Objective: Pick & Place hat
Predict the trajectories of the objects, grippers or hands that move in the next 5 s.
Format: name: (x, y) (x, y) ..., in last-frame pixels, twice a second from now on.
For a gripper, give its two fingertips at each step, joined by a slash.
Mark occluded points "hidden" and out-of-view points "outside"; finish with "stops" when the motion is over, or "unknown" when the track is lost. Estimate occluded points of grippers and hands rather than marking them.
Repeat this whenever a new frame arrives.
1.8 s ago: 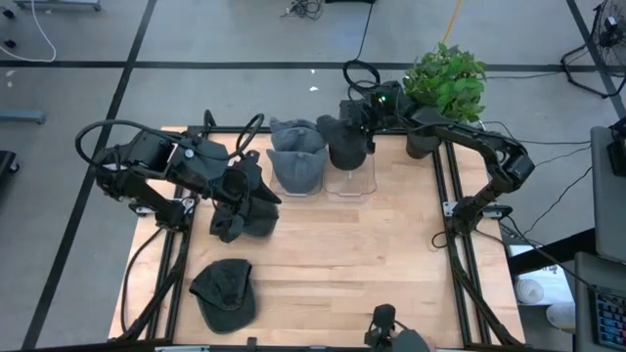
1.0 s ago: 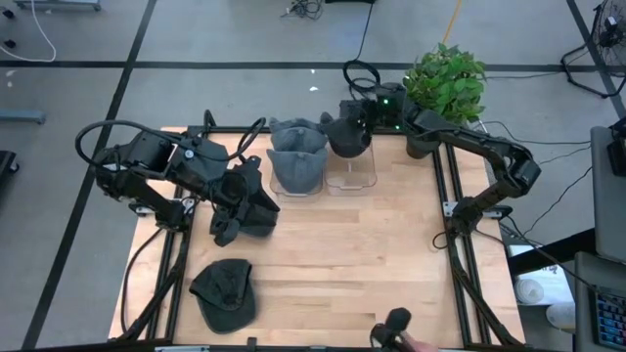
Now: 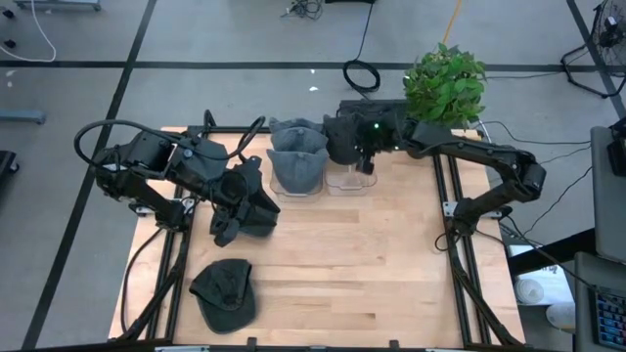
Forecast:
robot's left gripper: (280, 212)/(276, 224) (279, 213)/(276, 225) (277, 220)/(274, 230) (277, 220)/(274, 230) (276, 219)/(274, 229) (271, 216)/(270, 226) (269, 216)/(268, 226) (254, 222)/(255, 231) (249, 229)/(249, 248) (247, 225)/(247, 242) (250, 225)/(250, 239)
robot's right gripper: (350, 143)/(350, 143) (346, 145)/(346, 145) (345, 132)/(345, 132) (349, 125)/(349, 125) (353, 125)/(353, 125) (351, 167)/(351, 167) (341, 199)/(341, 199) (341, 200)/(341, 200) (344, 201)/(344, 201) (349, 199)/(349, 199) (349, 200)/(349, 199)

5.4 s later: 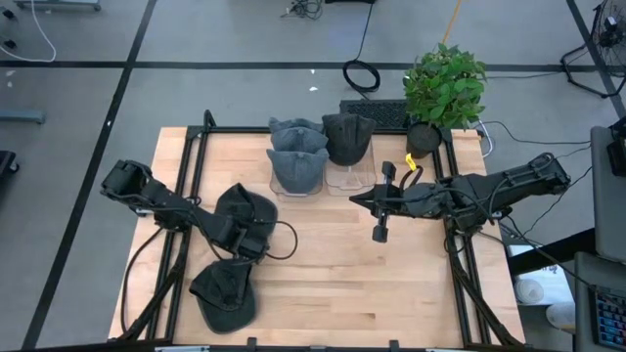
black baseball cap: (246, 211) (260, 216) (274, 221) (268, 202) (277, 186) (300, 163) (317, 141) (324, 133) (330, 130) (336, 132) (343, 134)
robot's left gripper: (249, 228)/(249, 233) (258, 235)/(258, 235) (274, 223)/(274, 223) (260, 197)/(260, 197) (244, 184)/(244, 184) (264, 171)/(264, 171) (276, 153)/(276, 153) (286, 155)/(286, 155) (297, 156)/(297, 156) (302, 155)/(302, 155) (303, 148)/(304, 154)
robot's right gripper: (349, 200)/(349, 200) (353, 201)/(353, 201) (366, 195)/(366, 195) (367, 196)/(368, 185) (373, 169)/(374, 152) (377, 158)/(372, 141) (380, 162)/(371, 144) (370, 159)/(361, 142) (365, 161)/(355, 145) (361, 155)/(361, 154) (366, 157)/(365, 156)

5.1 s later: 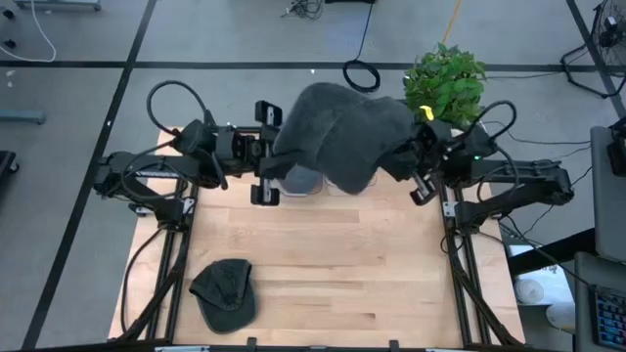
black baseball cap: (344, 135) (347, 154) (389, 161) (381, 164) (368, 143) (357, 127) (351, 134) (349, 149) stops
robot's left gripper: (303, 143)/(303, 155) (291, 145)/(286, 172) (264, 153)/(254, 178) (259, 163)/(247, 186) (265, 173)/(252, 194) (265, 173)/(253, 194) (264, 177)/(250, 198) (263, 178)/(249, 199) (263, 181)/(248, 201) stops
robot's right gripper: (373, 156)/(372, 155) (388, 156)/(388, 156) (390, 146)/(390, 145) (373, 158)/(372, 157) (365, 132)/(365, 131) (372, 117)/(372, 116) (365, 121)/(364, 120) (356, 138)/(356, 137) (356, 134)/(356, 134) (353, 143)/(353, 143) (357, 143)/(357, 143)

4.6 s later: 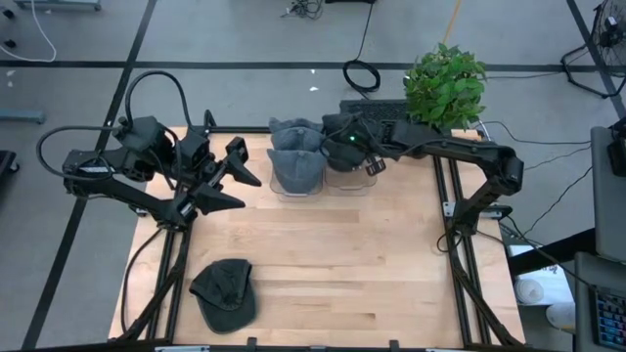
robot's left gripper: (261, 185)/(245, 204) (261, 185)/(245, 204) (258, 193)/(240, 211) (255, 191)/(236, 210) (259, 180)/(242, 201) (252, 175)/(236, 196) (264, 202)/(250, 221) (281, 243)/(271, 260) (274, 269)/(262, 284) (269, 284)/(256, 295) (257, 291)/(243, 300)
robot's right gripper: (354, 143)/(354, 142) (354, 141)/(354, 140) (354, 134)/(352, 119) (356, 135)/(358, 115) (345, 131)/(354, 109) (339, 170)/(347, 144) (361, 219)/(359, 190) (399, 252)/(387, 222) (390, 279)/(379, 250) (380, 287)/(369, 259) (385, 287)/(373, 258)

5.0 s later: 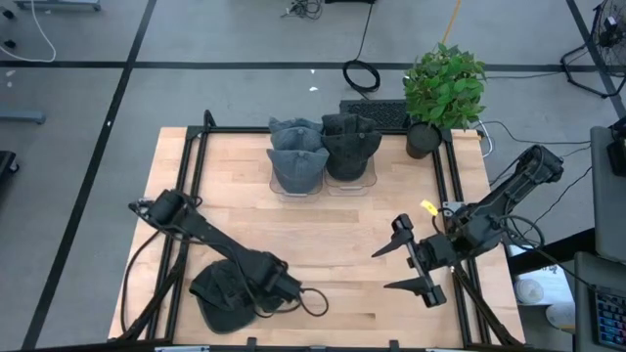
black baseball cap: (224, 295) (220, 298) (230, 294) (259, 253) (279, 231) (293, 222) (307, 212) (306, 249) (320, 243) (329, 230) (338, 224)
robot's left gripper: (257, 291)/(243, 300) (248, 300)/(241, 305) (252, 298)/(252, 298) (275, 262)/(274, 262) (297, 234)/(297, 234) (295, 211)/(295, 211) (249, 199)/(249, 199) (258, 231)/(258, 231) (286, 227)/(286, 227) (290, 209)/(290, 209) (302, 205)/(302, 205)
robot's right gripper: (385, 287)/(373, 258) (385, 288)/(374, 260) (395, 280)/(382, 252) (424, 252)/(407, 225) (409, 219)/(399, 196) (389, 184)/(381, 169) (380, 178)/(367, 164) (383, 175)/(361, 174) (381, 185)/(357, 187) (372, 193)/(350, 200) (372, 197)/(353, 203)

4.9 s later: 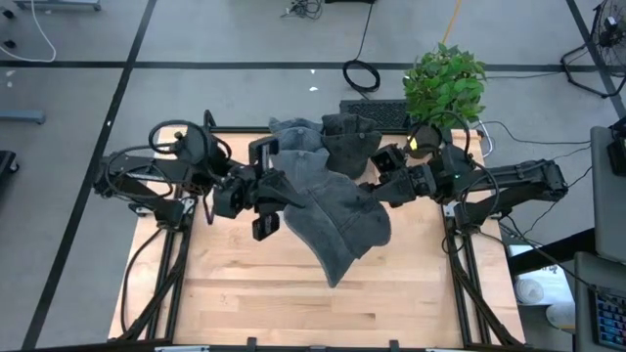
black baseball cap: (337, 225) (342, 219) (356, 207) (356, 190) (351, 171) (347, 152) (366, 124) (370, 124) (363, 138) (355, 154) (351, 161)
robot's left gripper: (302, 208)/(302, 208) (304, 201)/(304, 201) (310, 186)/(309, 194) (307, 201)/(304, 207) (290, 226)/(287, 231) (261, 236)/(257, 240) (242, 232)/(237, 236) (240, 231)/(235, 235) (247, 222)/(242, 227) (251, 215)/(246, 220) (250, 214)/(246, 219)
robot's right gripper: (373, 196)/(351, 203) (366, 200)/(364, 201) (385, 178)/(385, 178) (401, 178)/(401, 178) (399, 163)/(399, 163) (363, 144)/(363, 144) (358, 118)/(358, 118) (369, 117)/(369, 117) (364, 144)/(364, 144) (357, 153)/(357, 153) (351, 155)/(351, 155)

